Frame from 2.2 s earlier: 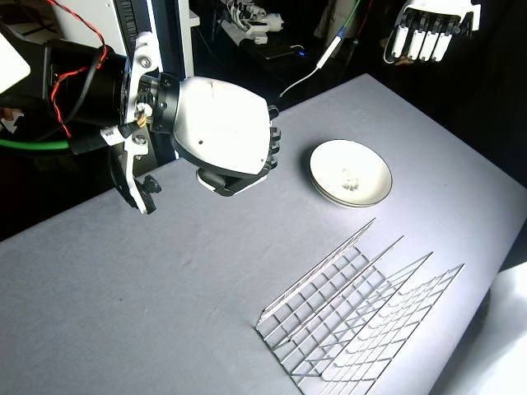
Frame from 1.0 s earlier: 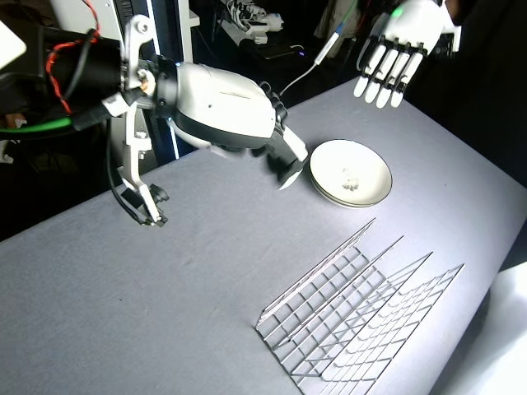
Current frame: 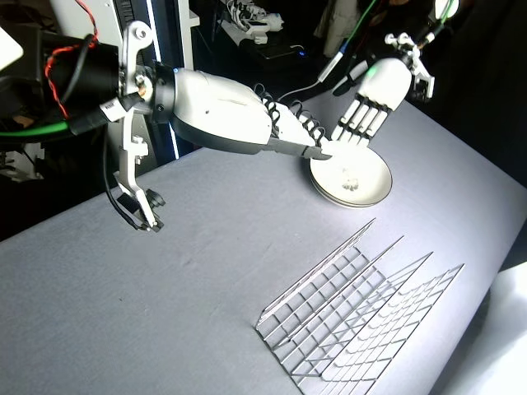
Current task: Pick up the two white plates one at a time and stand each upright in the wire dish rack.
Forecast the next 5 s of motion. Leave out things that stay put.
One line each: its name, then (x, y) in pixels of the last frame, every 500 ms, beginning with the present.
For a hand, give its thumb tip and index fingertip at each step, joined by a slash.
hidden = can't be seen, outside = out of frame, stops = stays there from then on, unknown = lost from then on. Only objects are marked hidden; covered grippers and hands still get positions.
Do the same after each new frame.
white plate with dark rim: (351, 172) (351, 172) (351, 172) (351, 172) (349, 177) (348, 183) stops
left robot hand: (239, 138)/(314, 138) (249, 153)/(323, 151) (250, 162)/(324, 160) (250, 160)/(324, 158) (252, 160)/(325, 157) (262, 169)/(334, 164) (281, 185)/(351, 172) (284, 202)/(355, 170) (283, 209)/(353, 170) (290, 209)/(354, 171) (302, 212)/(360, 173)
right robot hand: (334, 94)/(331, 143) (341, 105)/(346, 153) (339, 107)/(343, 155) (338, 109)/(343, 159) (330, 117)/(337, 165) (322, 125)/(330, 169) stops

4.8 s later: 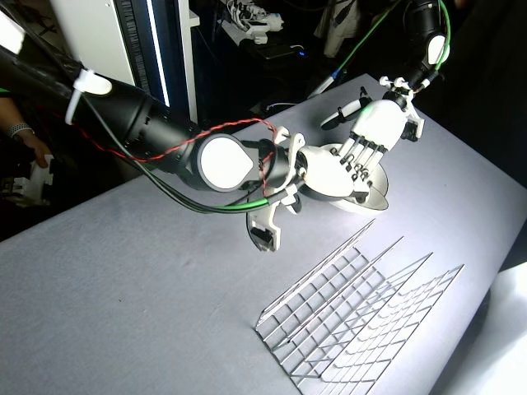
white plate with dark rim: (348, 184) (348, 184) (348, 184) (347, 182) (347, 175) (353, 168) (367, 175) (383, 189) (399, 203) (379, 250) (367, 285)
left robot hand: (296, 211)/(357, 172) (310, 215)/(363, 174) (321, 204)/(358, 176) (329, 190)/(356, 170) (333, 176)/(359, 160) (335, 168)/(367, 151) (347, 172)/(384, 153) (365, 182)/(406, 160) (382, 191)/(428, 167) (364, 236)/(413, 215) (352, 270)/(395, 253)
right robot hand: (321, 128)/(331, 169) (321, 128)/(332, 169) (322, 126)/(335, 167) (335, 121)/(354, 166) (354, 101)/(381, 149) (373, 83)/(409, 131) (377, 79)/(417, 127) (372, 83)/(409, 131) (367, 86)/(402, 135) (351, 96)/(375, 150) (335, 102)/(352, 158)

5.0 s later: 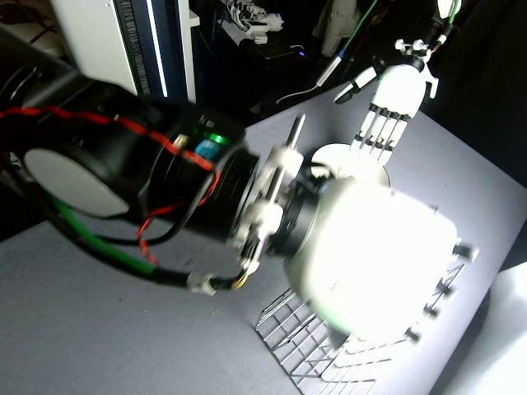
white plate with dark rim: (367, 285) (363, 309) (347, 311) (344, 313) (350, 319) (355, 324) stops
white plate with dark rim: (350, 175) (350, 175) (350, 175) (350, 175) (350, 175) (350, 175) (352, 175) (355, 174) (366, 173) stops
wire dish rack: (359, 314) (359, 314) (353, 305) (350, 299) (355, 304) (361, 309) stops
left robot hand: (352, 270)/(395, 253) (346, 295)/(386, 282) (329, 298)/(369, 287) (325, 295)/(380, 285) (331, 286)/(423, 275) (336, 277)/(467, 264) (328, 233)/(447, 198) (317, 179)/(412, 118) (310, 187)/(376, 139) (318, 190)/(372, 147) (329, 195)/(373, 156)
right robot hand: (335, 102)/(352, 158) (337, 111)/(357, 163) stops

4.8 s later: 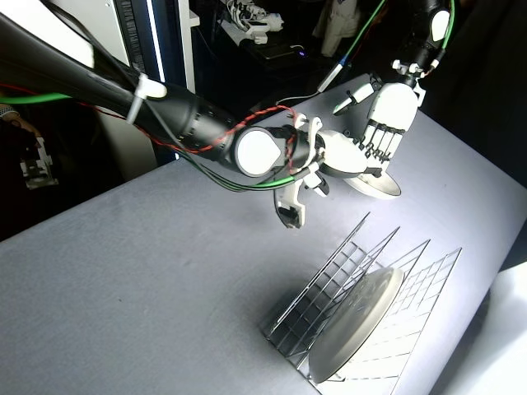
white plate with dark rim: (366, 173) (366, 173) (366, 173) (365, 174) (362, 176) (362, 173) (369, 162) (395, 148) (404, 153) (388, 187) (377, 217)
left robot hand: (325, 193)/(371, 154) (334, 197)/(375, 160) (341, 193)/(372, 163) (345, 187)/(370, 164) (345, 181)/(369, 164) (345, 173)/(372, 160) (352, 155)/(383, 146) (380, 137)/(413, 123) (390, 141)/(426, 122) (375, 173)/(411, 155) (364, 204)/(399, 187)
right robot hand: (333, 114)/(357, 166) (333, 114)/(357, 166) (334, 114)/(357, 166) (337, 112)/(360, 164) (353, 106)/(380, 158) (372, 100)/(407, 151) stops

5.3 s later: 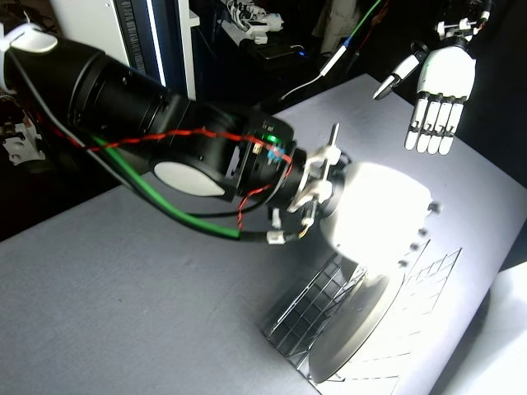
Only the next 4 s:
white plate with dark rim: (371, 231) (369, 236) (368, 240) stops
left robot hand: (357, 221)/(392, 206) (354, 225)/(390, 210) (351, 229)/(388, 215) (351, 225)/(388, 211) (347, 227)/(385, 213) (348, 225)/(391, 212) (350, 212)/(422, 207) (350, 178)/(456, 165) (350, 148)/(453, 111)
right robot hand: (374, 99)/(408, 149) (372, 98)/(405, 149) (370, 97)/(402, 148) (363, 95)/(390, 146) (361, 93)/(387, 145) (359, 93)/(385, 145) (356, 92)/(379, 142) (353, 86)/(373, 136) (352, 81)/(369, 132)

